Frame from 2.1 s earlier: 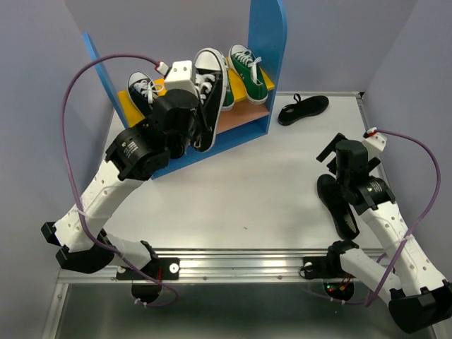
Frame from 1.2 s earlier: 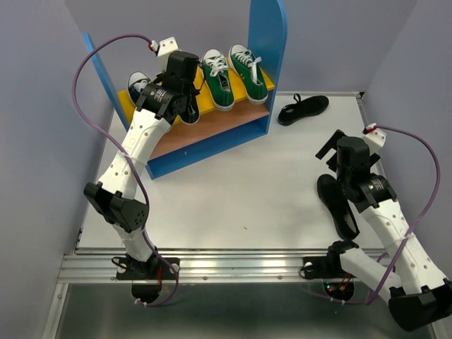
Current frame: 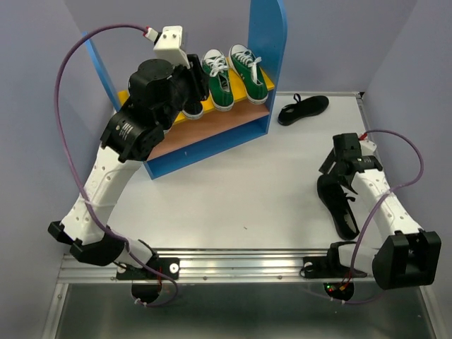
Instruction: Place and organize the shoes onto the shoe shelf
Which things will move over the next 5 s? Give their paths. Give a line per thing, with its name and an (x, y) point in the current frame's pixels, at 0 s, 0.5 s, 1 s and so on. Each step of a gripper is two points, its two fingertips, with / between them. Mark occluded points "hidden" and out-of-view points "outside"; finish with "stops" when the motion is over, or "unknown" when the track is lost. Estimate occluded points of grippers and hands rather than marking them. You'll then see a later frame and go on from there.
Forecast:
all-black shoe: (338, 206) (338, 206) (329, 203) (329, 203) (329, 203) (325, 202) (320, 201) (316, 203) (319, 203) (318, 203) (295, 190)
robot's left gripper: (196, 75)/(210, 76) (206, 88)/(219, 90) (210, 92)/(222, 93) (210, 92)/(223, 93) (211, 92)/(223, 93) (212, 94)/(225, 94) (213, 94)/(225, 94) (214, 94)/(226, 95) (218, 97)/(230, 98) stops
robot's right gripper: (328, 173)/(351, 186) (326, 184)/(346, 200) (320, 187)/(323, 189) (307, 179)/(326, 192) (323, 174)/(342, 190) (315, 186)/(330, 198) (315, 190)/(315, 190) (293, 175)/(312, 187) (306, 179)/(329, 190) (307, 198)/(317, 201) (297, 187)/(298, 187)

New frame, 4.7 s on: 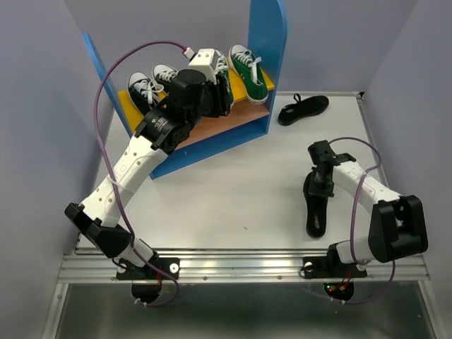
all-black shoe: (316, 203) (280, 181) (274, 183) (271, 184) (267, 177) (263, 169) (259, 159) (252, 142) (243, 128) (240, 121) (240, 118)
robot's left gripper: (220, 98)/(232, 99) (219, 103)/(232, 104) (240, 158)/(252, 162) (255, 181)/(274, 187) (264, 184)/(278, 188) (270, 184)/(270, 184) (259, 159)/(259, 159) (249, 143)/(249, 143) (241, 126)/(241, 126) (240, 121)/(240, 121) (236, 118)/(238, 117)
robot's right gripper: (312, 199)/(313, 199) (281, 178)/(282, 179) (273, 162)/(294, 171) (315, 149)/(337, 162) (316, 153)/(339, 166) stops

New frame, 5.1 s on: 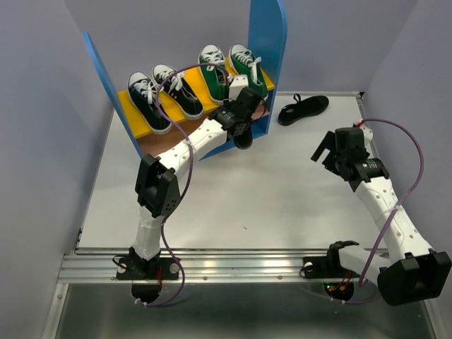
all-black shoe: (239, 118) (239, 119) (239, 119) (239, 119) (239, 119) (239, 119) (239, 113) (238, 105) stops
robot's left gripper: (236, 117)/(240, 117) (234, 117)/(245, 116) (234, 113)/(247, 112) (240, 123)/(253, 123) (253, 138)/(253, 138) (251, 160)/(251, 160) (247, 141)/(247, 141) (251, 130)/(251, 130) (247, 130)/(254, 131) (253, 139)/(262, 141) (238, 133)/(249, 136)
robot's right gripper: (317, 156)/(339, 168) (316, 156)/(338, 169) (314, 158)/(336, 171) (313, 159)/(335, 172) (311, 159)/(333, 171) (311, 160)/(333, 173) (311, 160)/(333, 173) (311, 160)/(333, 173) (311, 160)/(333, 173) (310, 160)/(332, 172) (298, 115)/(317, 128)

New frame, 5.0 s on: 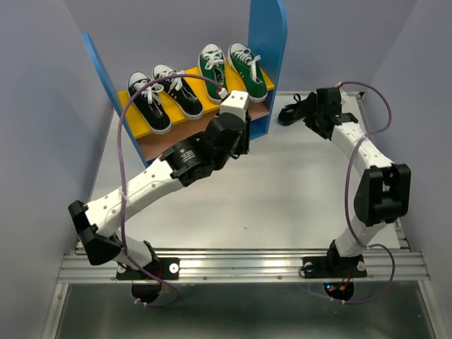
all-black shoe: (303, 109) (303, 109) (302, 109) (301, 111) (298, 151) (293, 178) (293, 182) stops
robot's left gripper: (238, 133)/(249, 136) (231, 143)/(242, 145) (231, 146)/(242, 147) (230, 145)/(240, 147) (228, 141)/(239, 142) (256, 160)/(266, 162) (270, 185)/(289, 194) (283, 188)/(298, 194) (280, 189)/(293, 194) (276, 181)/(290, 185) (269, 187)/(281, 192)
robot's right gripper: (298, 115)/(317, 128) (287, 98)/(301, 111) (288, 103)/(301, 113) (299, 113)/(299, 113) (301, 153)/(301, 153) (290, 178)/(310, 188) (318, 162)/(341, 175) (334, 160)/(357, 176) (331, 162)/(354, 179) (330, 162)/(352, 179) (328, 166)/(350, 182)

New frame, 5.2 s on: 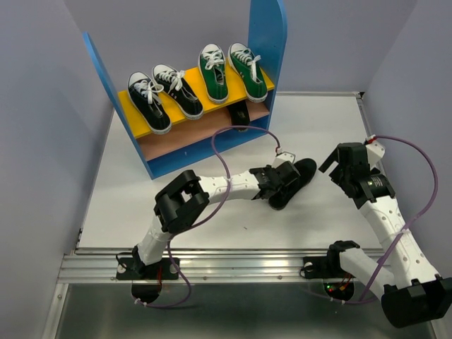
all-black shoe: (293, 184) (286, 186) (267, 160) (239, 169) (210, 157) (212, 140) (213, 124) stops
robot's left gripper: (270, 190)/(280, 194) (267, 192)/(267, 192) (247, 172)/(247, 172) (222, 186)/(222, 186) (199, 178)/(199, 178) (205, 155)/(205, 155) (209, 141)/(209, 141) (207, 138)/(207, 138) (204, 136)/(218, 129) (210, 141)/(225, 134) (213, 142)/(231, 137)
robot's right gripper: (327, 166)/(349, 182) (327, 166)/(349, 182) (327, 165)/(349, 180) (327, 163)/(349, 179) (325, 162)/(347, 177) (324, 162)/(346, 177) (324, 160)/(347, 175) stops

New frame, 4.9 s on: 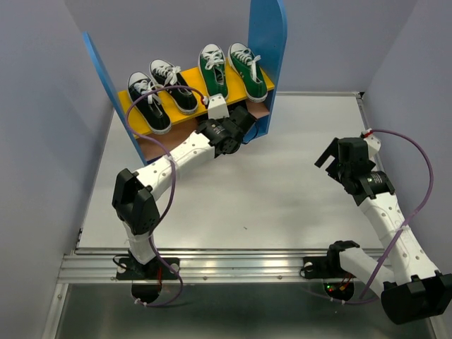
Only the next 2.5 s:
robot's left gripper: (213, 142)/(230, 136) (220, 137)/(237, 132) (237, 155)/(250, 154) (226, 150)/(236, 150) (223, 138)/(233, 138) (241, 155)/(257, 158)

